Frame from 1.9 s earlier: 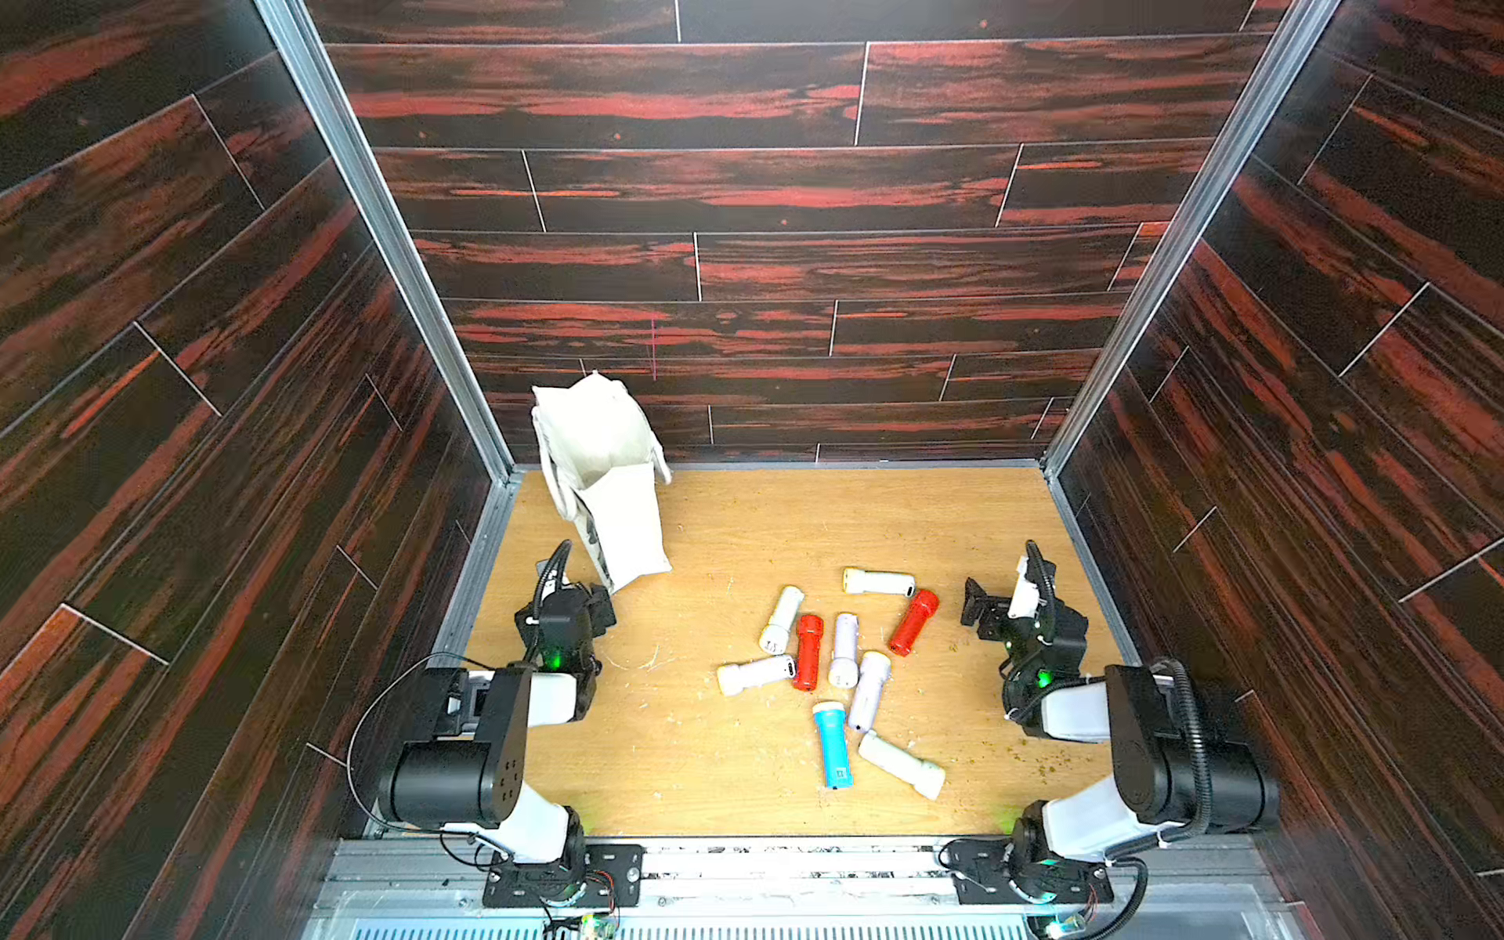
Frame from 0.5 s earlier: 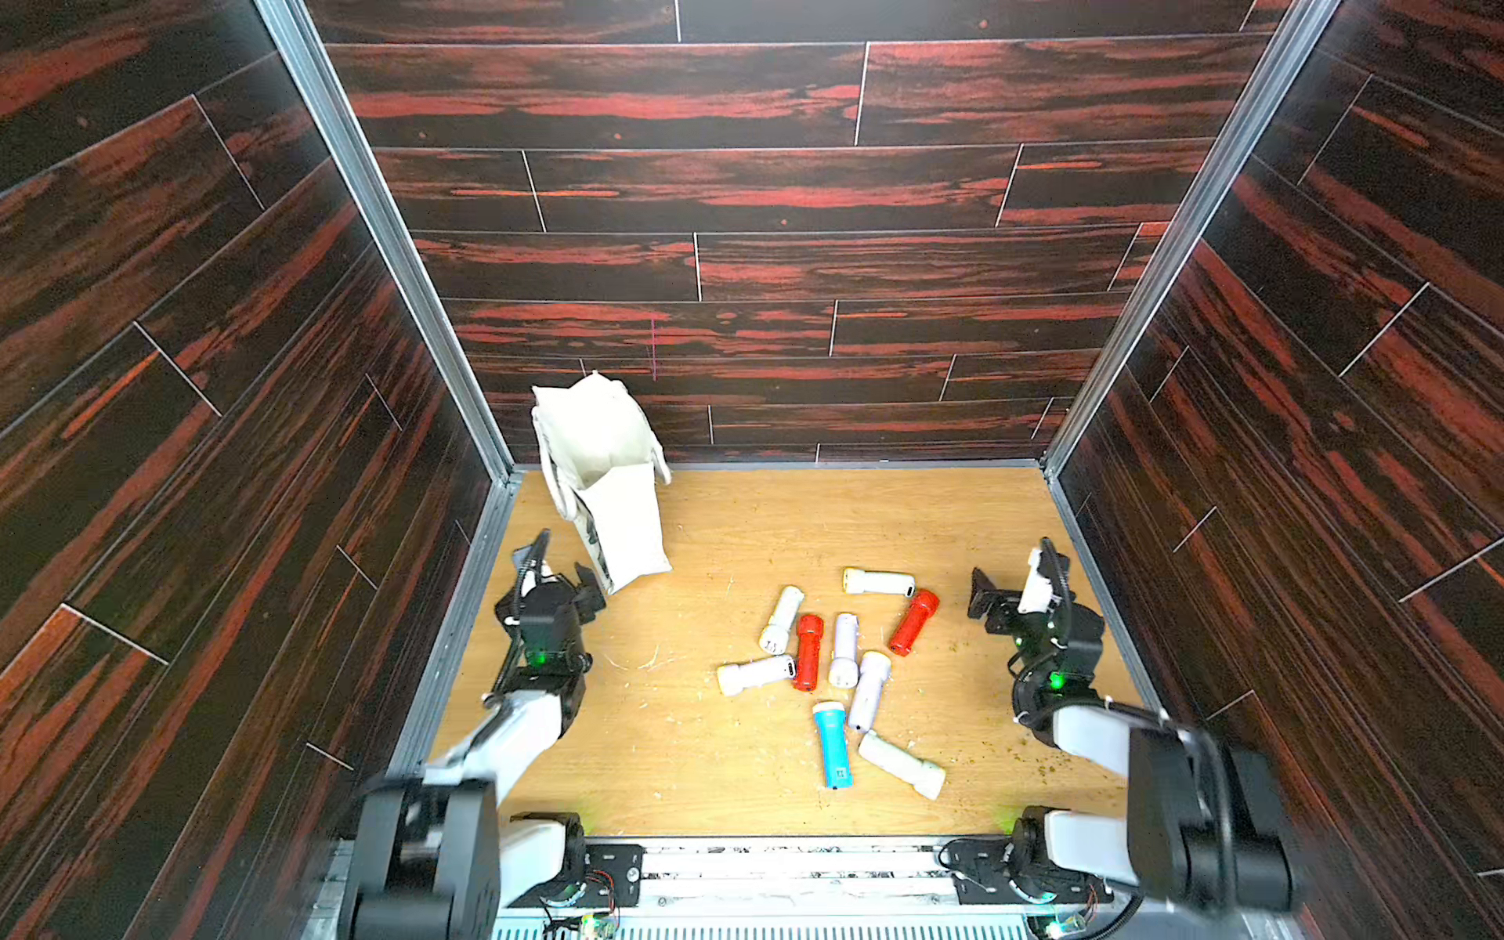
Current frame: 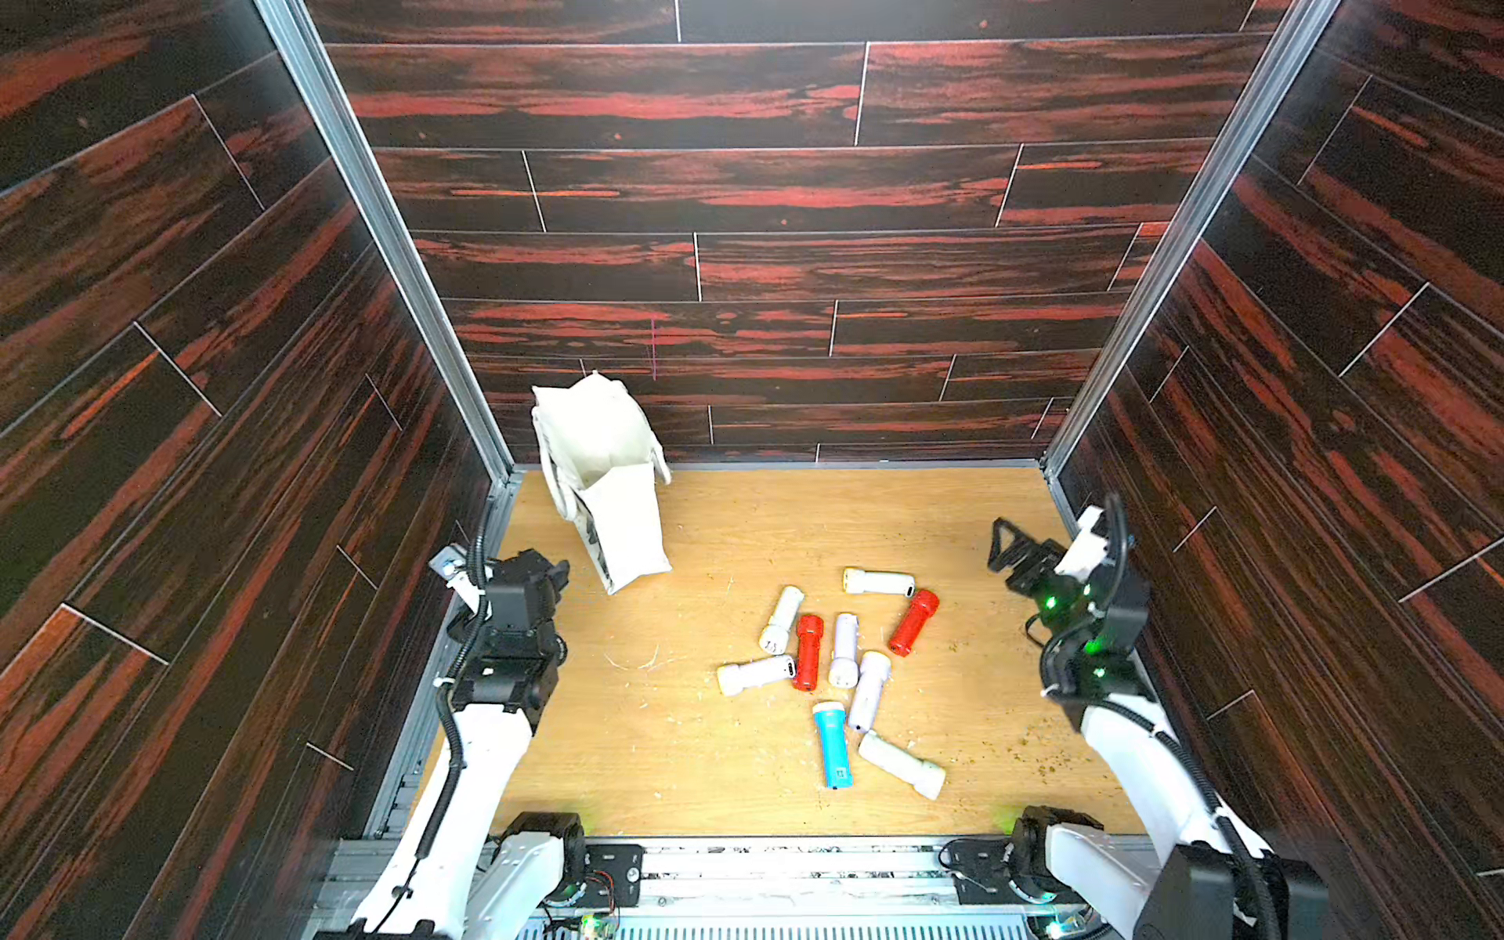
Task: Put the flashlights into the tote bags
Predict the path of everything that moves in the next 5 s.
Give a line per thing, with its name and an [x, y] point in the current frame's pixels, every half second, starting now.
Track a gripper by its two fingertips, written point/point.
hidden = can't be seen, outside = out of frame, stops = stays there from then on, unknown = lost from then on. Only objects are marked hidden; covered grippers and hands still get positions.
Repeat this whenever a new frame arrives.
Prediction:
white tote bag: [604, 482] [604, 482] [604, 482] [604, 482] [604, 482] [604, 482] [591, 496] [578, 510] [605, 529] [641, 550] [660, 562]
robot's left gripper: [470, 607]/[522, 558] [449, 554]/[505, 499] [477, 498]/[532, 454] [492, 490]/[541, 451] [515, 475]/[555, 438] [541, 474]/[558, 455] [549, 461]/[551, 459] [537, 477]/[540, 476] [538, 483]/[541, 482] [612, 521]/[615, 520] [636, 530]/[639, 529]
robot's right gripper: [1016, 521]/[1059, 543] [1006, 498]/[1040, 530] [874, 497]/[927, 501] [881, 508]/[935, 510] [879, 515]/[934, 517] [881, 516]/[935, 517] [882, 516]/[935, 517] [886, 508]/[939, 513] [875, 522]/[927, 528] [882, 527]/[936, 534] [838, 567]/[884, 577]

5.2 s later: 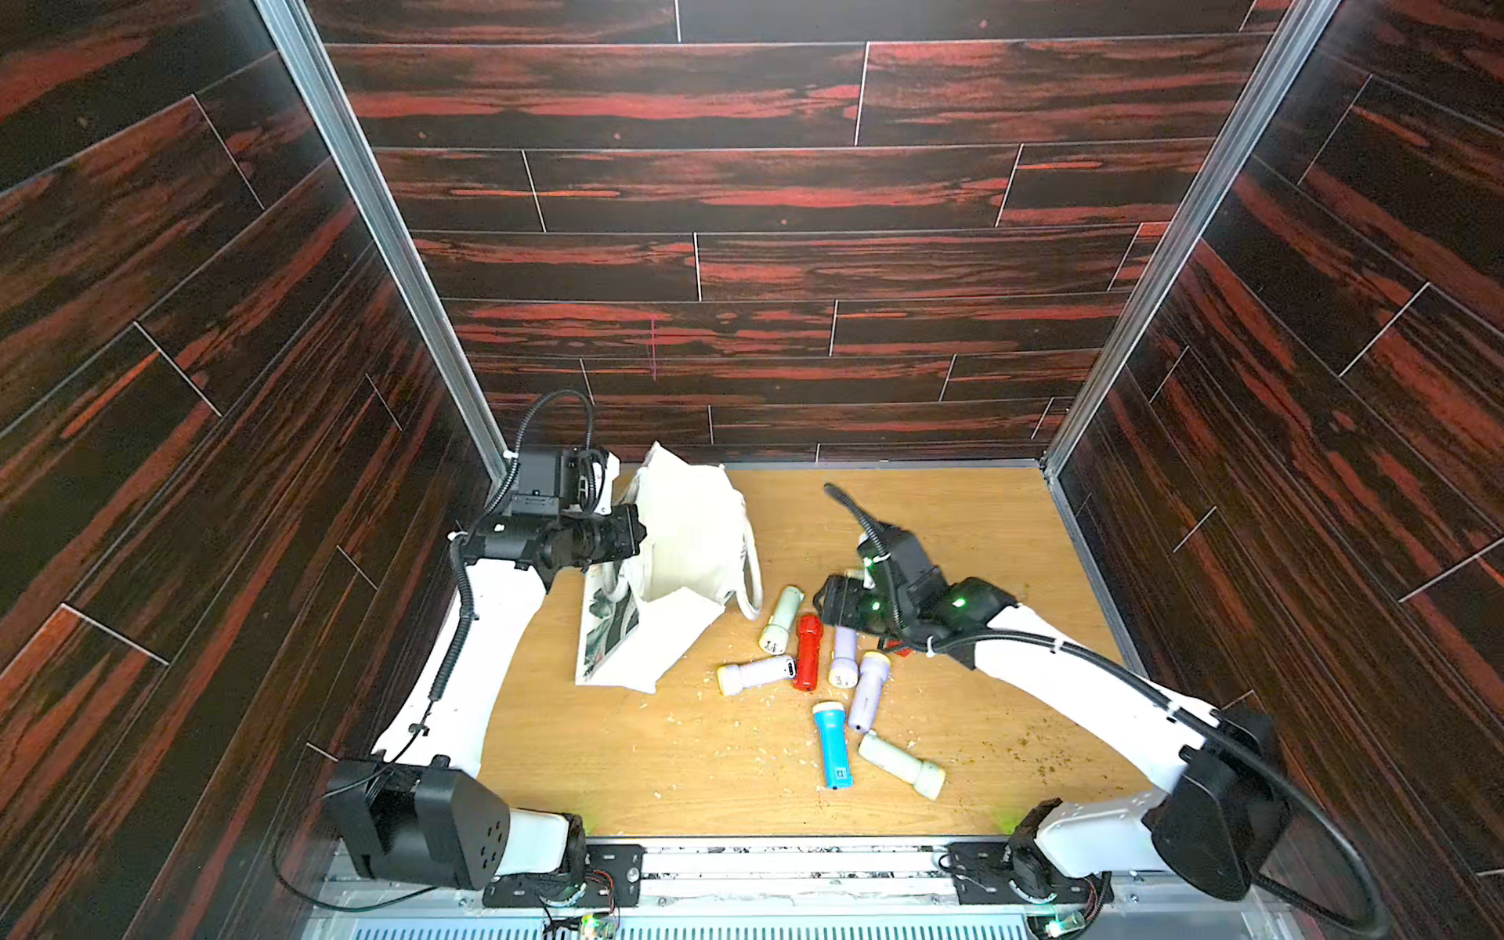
red flashlight: [808, 651] [808, 651] [808, 651] [808, 651] [808, 651] [808, 651] [816, 618] [811, 577] [762, 558] [710, 568] [679, 577]
robot's right gripper: [823, 595]/[863, 605] [810, 626]/[835, 634] [801, 634]/[824, 639] [800, 638]/[823, 642] [799, 639]/[822, 644] [799, 642]/[818, 646] [807, 617]/[826, 621] [816, 562]/[835, 565] [740, 538]/[756, 539] [689, 548]/[705, 549] [661, 574]/[678, 575]

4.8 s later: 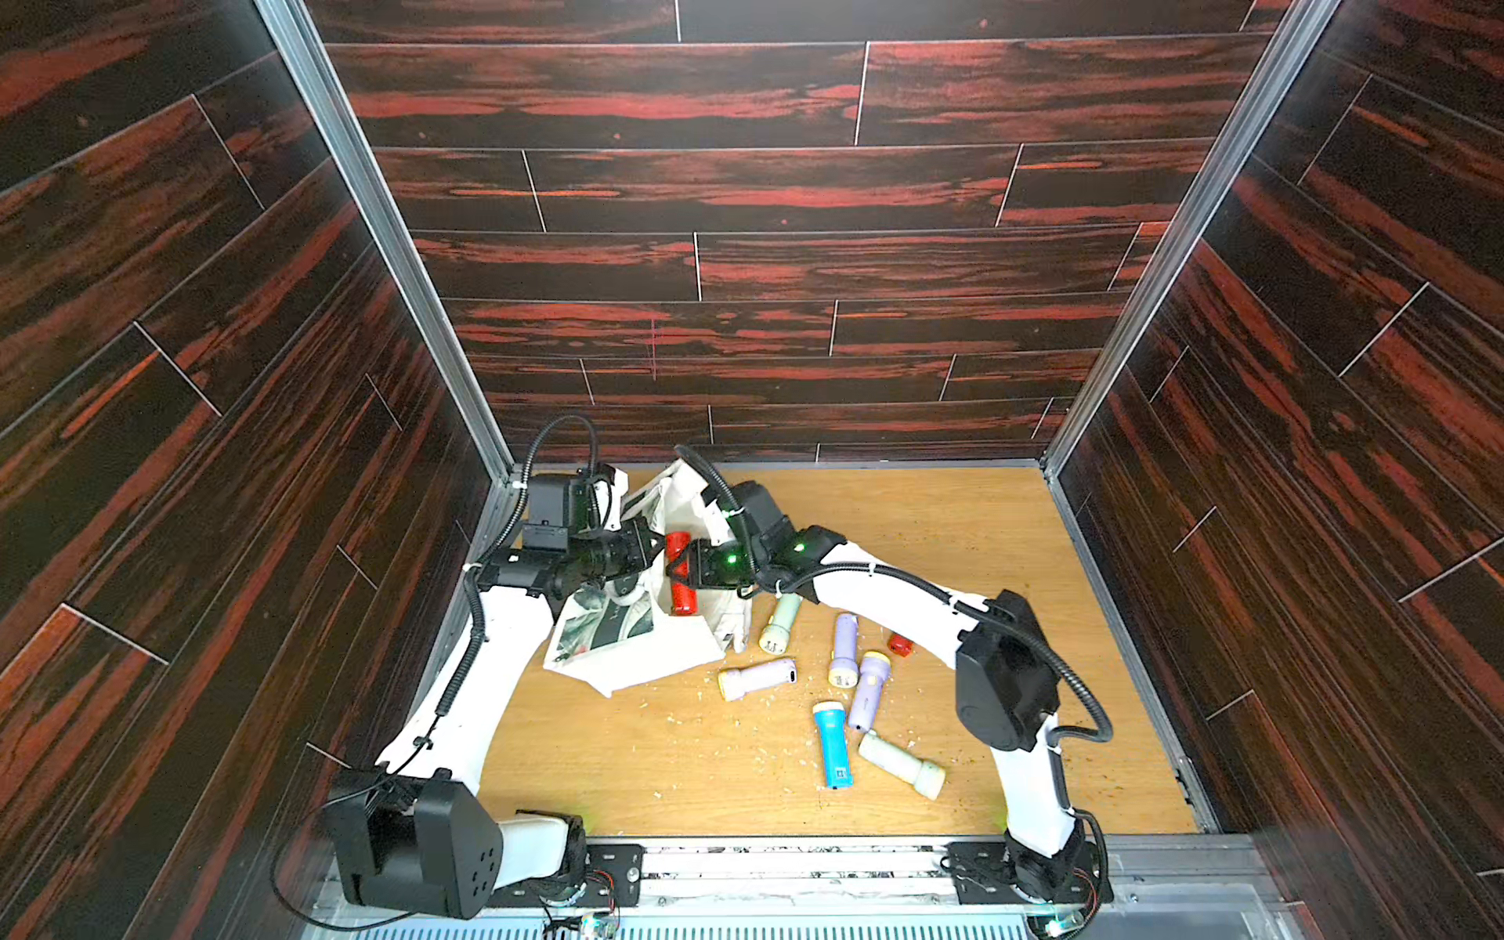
red flashlight: [679, 573] [679, 583] hidden hidden hidden hidden [656, 613] [658, 616] hidden hidden hidden
robot's right gripper: [669, 565]/[686, 565] [657, 584]/[674, 586] [658, 603]/[673, 608] [661, 609]/[681, 615] [652, 602]/[690, 612] [677, 560]/[719, 560] [792, 562]/[842, 572] [894, 595]/[937, 622] [902, 603]/[937, 625] [899, 610]/[929, 628] [899, 612]/[920, 626]

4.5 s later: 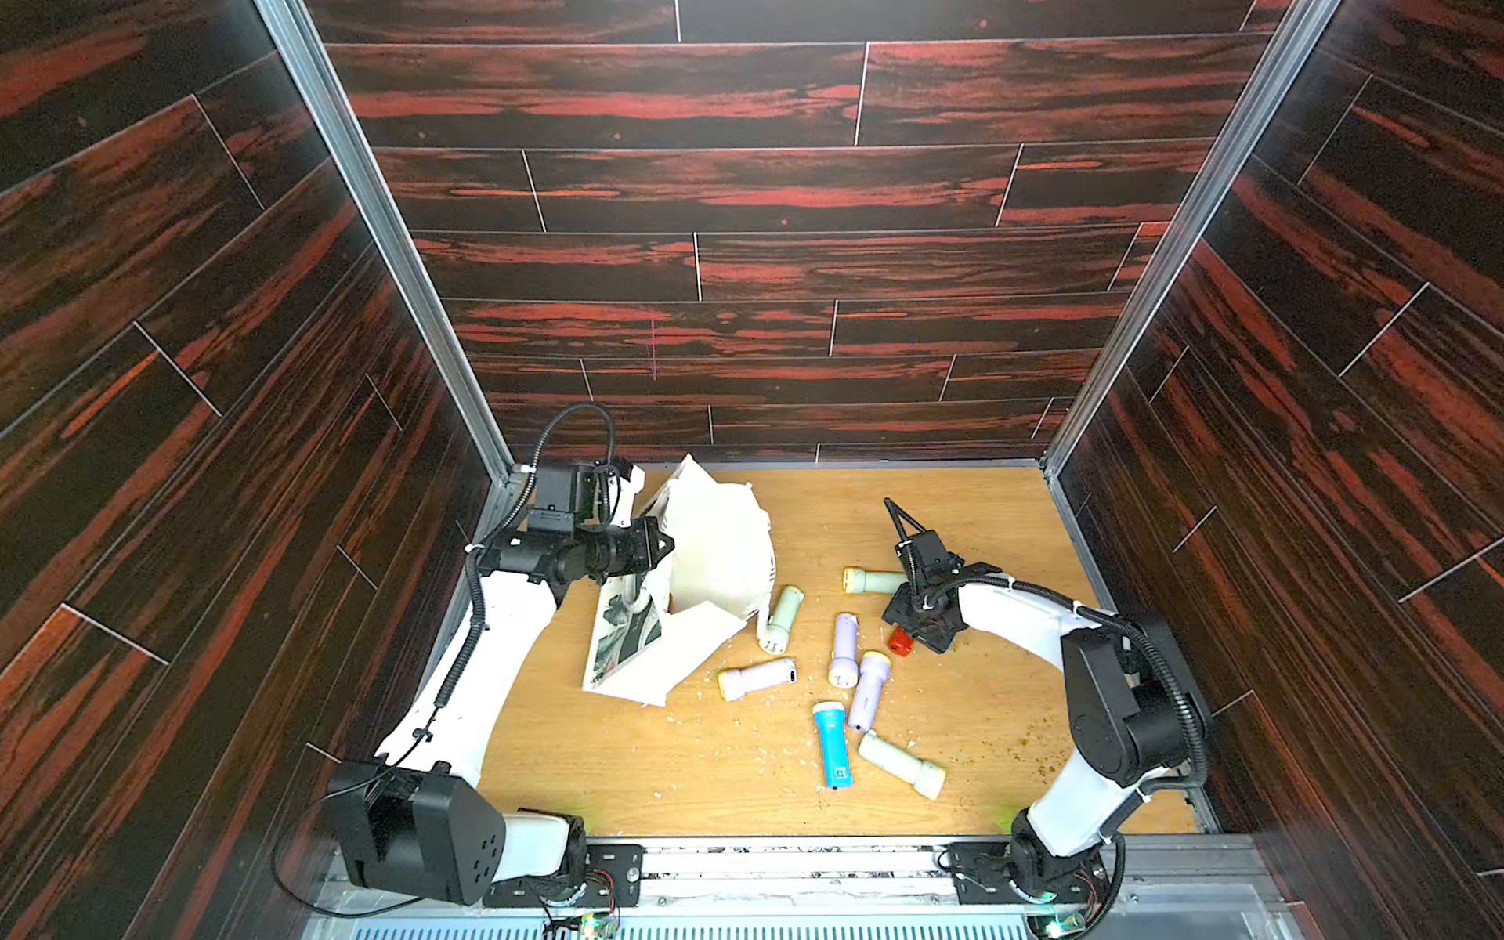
red flashlight: [914, 620] [917, 612] [920, 604] [887, 585] [801, 548] [752, 544] [730, 561] [709, 577] [700, 589] [699, 598] [700, 603]
robot's right gripper: [899, 610]/[929, 628] [899, 612]/[920, 626] [908, 623]/[925, 635] [881, 561]/[898, 571] [798, 533]/[814, 534] [728, 560]/[746, 558] [708, 567]/[727, 566] [697, 580]/[716, 580] [690, 591]/[708, 594] [689, 603]/[707, 606] [684, 603]/[712, 607]

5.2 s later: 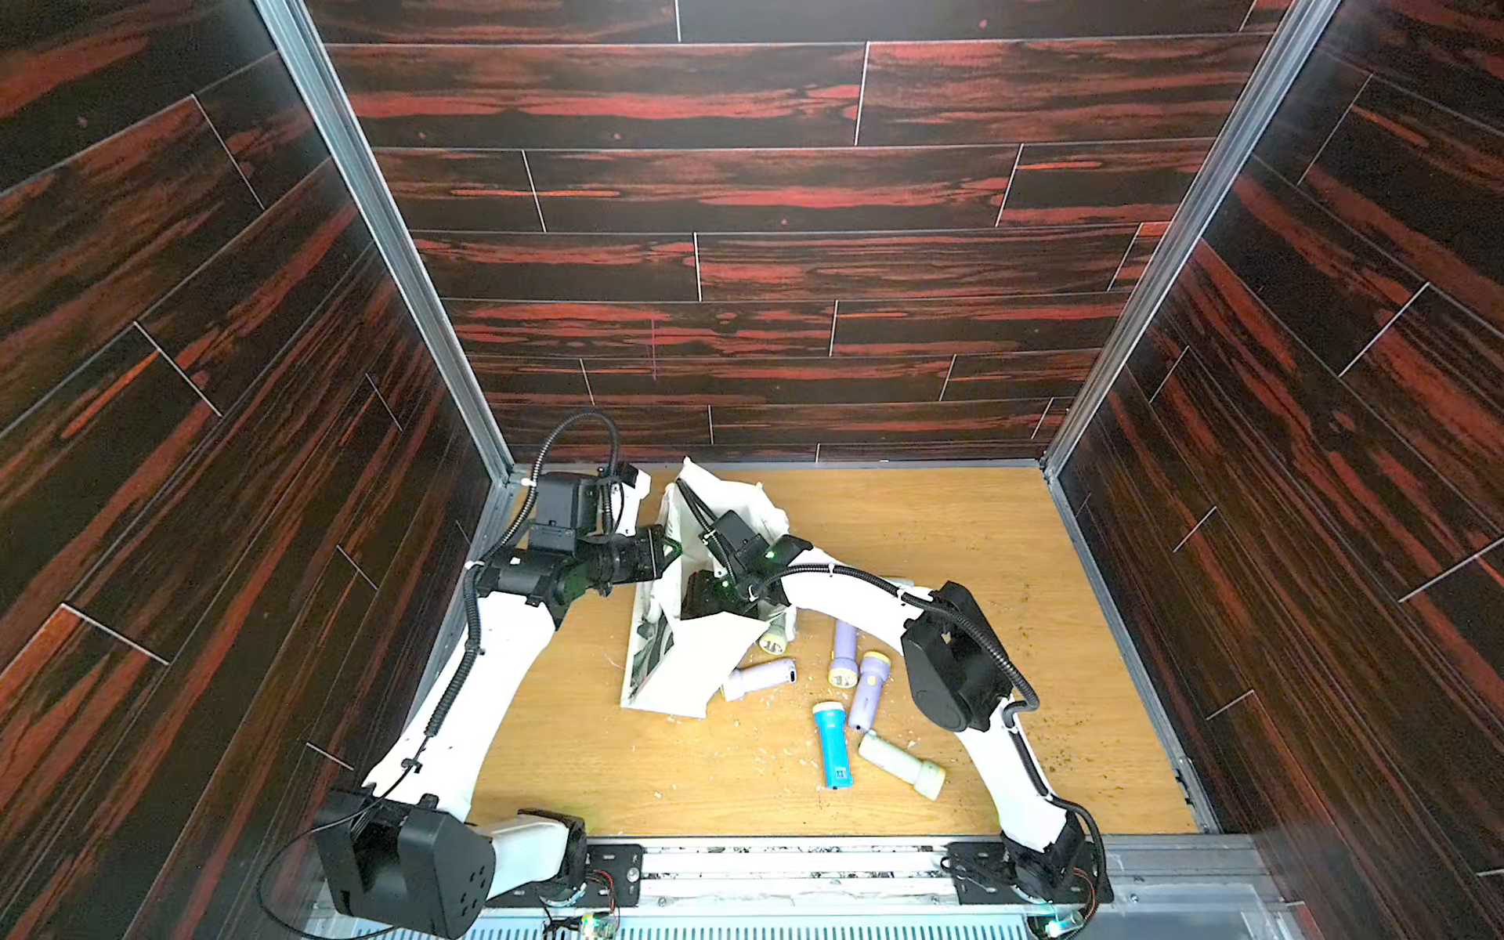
white tote bag: [703, 587] [703, 586] [703, 585] [677, 579] [653, 576] [659, 578] [663, 578] [661, 579] [668, 581] [682, 583] [690, 587]
red flashlight: hidden hidden [686, 625] [666, 620] [640, 614] [642, 616] [643, 616] [642, 616] [649, 616] [663, 616] [673, 618]
red flashlight: [700, 604] [703, 605] [707, 606] [685, 599] [656, 594] [661, 597] [662, 597] [660, 598] [669, 600] [684, 601] [692, 604]
lilac flashlight: [844, 649] [844, 649] [844, 649] [844, 649] [844, 649] [844, 649] [844, 649] [844, 649] [832, 623] [811, 575] [766, 546]
robot's left gripper: [680, 549]/[682, 549] [676, 552]/[679, 551] [666, 553]/[669, 552] [629, 547]/[632, 546] [615, 542]/[618, 541] [627, 542]/[630, 542] [629, 542]/[631, 541] [628, 544]/[631, 543] [639, 544]/[642, 544] [661, 544]/[664, 544] [675, 547]/[678, 547]
robot's right gripper: [682, 602]/[714, 607] [676, 553]/[716, 554] [756, 541]/[793, 542] [844, 578]/[879, 588] [840, 600]/[868, 607] [836, 624]/[864, 629] [834, 633]/[858, 636] [835, 634]/[855, 636] [839, 596]/[859, 600] [806, 550]/[825, 552] [758, 522]/[776, 521]

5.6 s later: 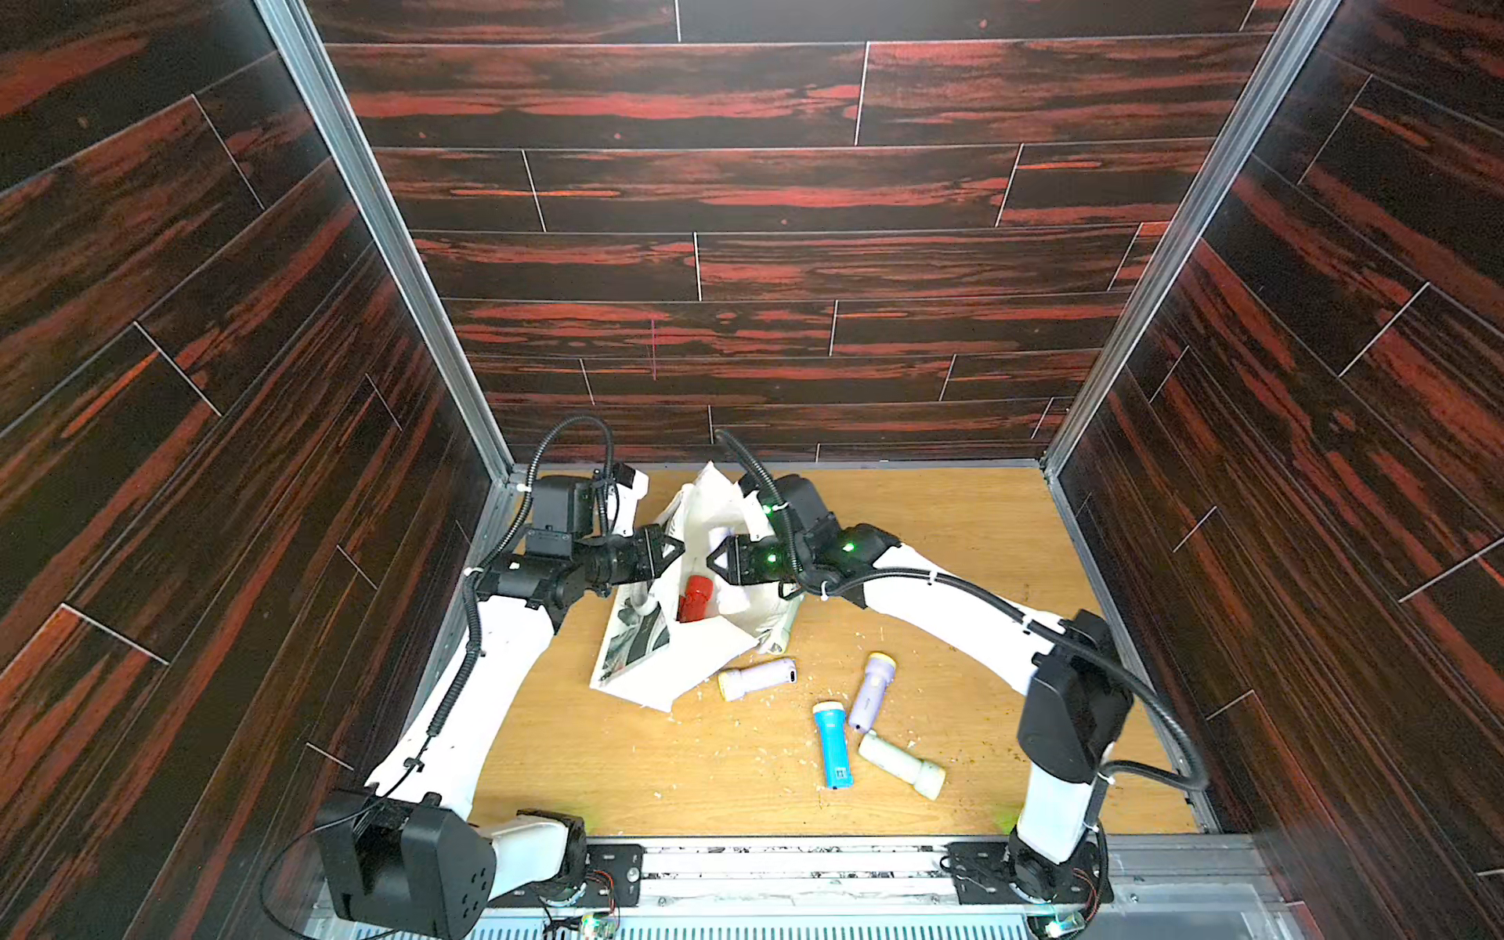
red flashlight: [681, 620] hidden hidden hidden hidden hidden hidden [667, 625] [656, 620] stops
lilac flashlight: [726, 566] [721, 581] [718, 592] [714, 602] [714, 605] [714, 607] [712, 609] [707, 609] [698, 604] stops
robot's left gripper: [681, 548]/[684, 548] [682, 547]/[685, 546] [684, 548]/[687, 548] [683, 549]/[686, 549] [683, 550]/[685, 549] [682, 550]/[684, 550] [671, 553]/[674, 553] [648, 551]/[651, 551] [629, 543]/[632, 543] [641, 539]/[644, 539] [652, 535]/[655, 535]
robot's right gripper: [714, 555]/[732, 553] [701, 577]/[719, 575] [696, 587]/[713, 588] [697, 597]/[714, 598] [693, 597]/[717, 599] [685, 593]/[722, 596] [708, 556]/[750, 555] [778, 562]/[830, 566] [857, 622]/[908, 639] [871, 663]/[914, 683] [857, 670]/[892, 686]

